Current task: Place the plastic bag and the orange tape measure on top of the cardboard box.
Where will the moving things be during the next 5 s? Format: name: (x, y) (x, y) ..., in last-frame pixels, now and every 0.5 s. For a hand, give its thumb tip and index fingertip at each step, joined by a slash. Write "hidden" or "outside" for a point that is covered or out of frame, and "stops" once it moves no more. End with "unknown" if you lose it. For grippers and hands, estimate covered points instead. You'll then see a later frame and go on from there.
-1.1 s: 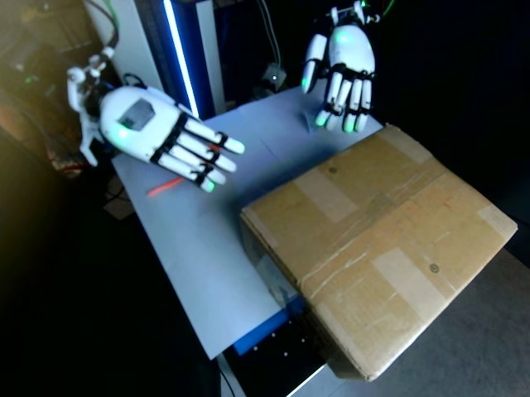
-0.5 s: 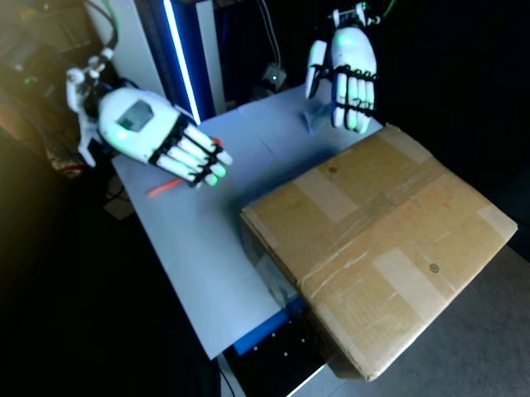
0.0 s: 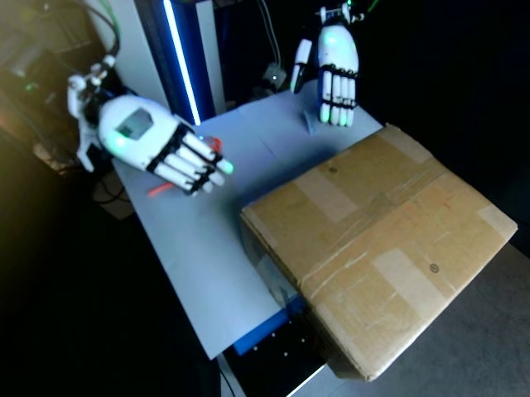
orange tape measure: (206, 153) (206, 153) (206, 153) (206, 152) (205, 151) (203, 151) (211, 144) (233, 141) (270, 137) hidden (354, 182)
crumpled white plastic bag: (319, 118) (319, 118) (319, 118) (321, 117) (322, 117) (330, 105) (345, 81) (365, 69) (384, 68) (405, 102) hidden
left robot hand: (197, 136)/(231, 170) (202, 141)/(228, 174) (205, 144)/(226, 175) (205, 144)/(223, 169) (205, 145)/(220, 164) (205, 143)/(219, 159) (216, 134)/(233, 147) (238, 129)/(261, 141) (274, 121)/(307, 132) (341, 145)/(365, 155) (369, 163)/(389, 177)
right robot hand: (293, 92)/(324, 122) (295, 100)/(325, 129) (299, 106)/(325, 133) (306, 109)/(325, 131) (313, 112)/(325, 129) (320, 101)/(329, 116) (335, 78)/(342, 92) (354, 68)/(360, 82) (372, 72)/(382, 85) (390, 104)/(402, 124) (397, 145)/(414, 168)

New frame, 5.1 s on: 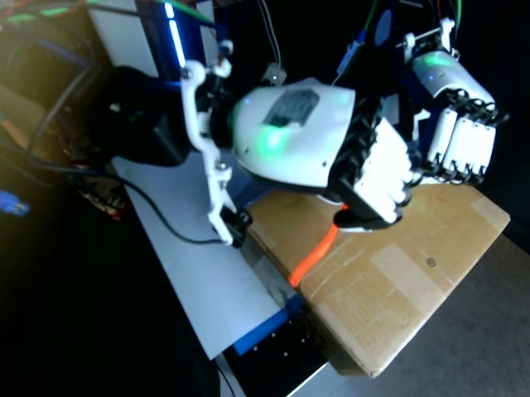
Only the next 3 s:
orange tape measure: (354, 182) (352, 184) (374, 188) (372, 179) stops
left robot hand: (373, 165)/(393, 180) (371, 167)/(389, 183) (391, 149)/(445, 165) (388, 108)/(452, 124) (381, 58)/(455, 70) outside outside
right robot hand: (397, 153)/(417, 177) (393, 156)/(413, 183) (388, 144)/(451, 205) (389, 116)/(455, 179) outside outside outside

